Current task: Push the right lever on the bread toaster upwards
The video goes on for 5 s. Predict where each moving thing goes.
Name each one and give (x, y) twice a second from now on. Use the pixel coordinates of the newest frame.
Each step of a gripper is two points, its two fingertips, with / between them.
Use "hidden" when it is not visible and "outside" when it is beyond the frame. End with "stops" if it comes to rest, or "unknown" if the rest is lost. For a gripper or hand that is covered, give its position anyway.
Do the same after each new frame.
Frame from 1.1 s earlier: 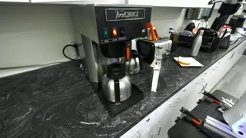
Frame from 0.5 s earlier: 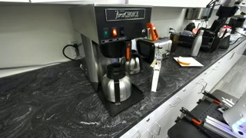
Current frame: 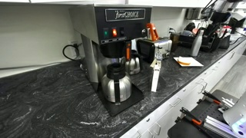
gripper: (209, 38)/(204, 41) (206, 39)/(201, 41) (203, 40)/(197, 40) (193, 41)/(186, 37) (186, 42)/(180, 37) (185, 42)/(180, 35) (183, 46)/(178, 39) (179, 51)/(176, 45) (175, 53)/(174, 51) (174, 51)/(174, 51) (172, 54)/(172, 54)

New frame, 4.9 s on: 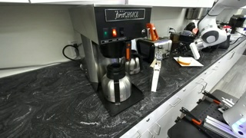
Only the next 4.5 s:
black toaster lever: (168, 53) (168, 53) (168, 53) (168, 51) (167, 48) (167, 45) (167, 44) (169, 45) stops
gripper: (172, 53)/(172, 53) (172, 54)/(172, 54) (170, 53)/(170, 53) (169, 53)/(169, 53) (169, 52)/(169, 52) (168, 45)/(168, 45) (169, 45)/(169, 45) (171, 47)/(170, 46) (177, 49)/(174, 45) (184, 49)/(179, 44)

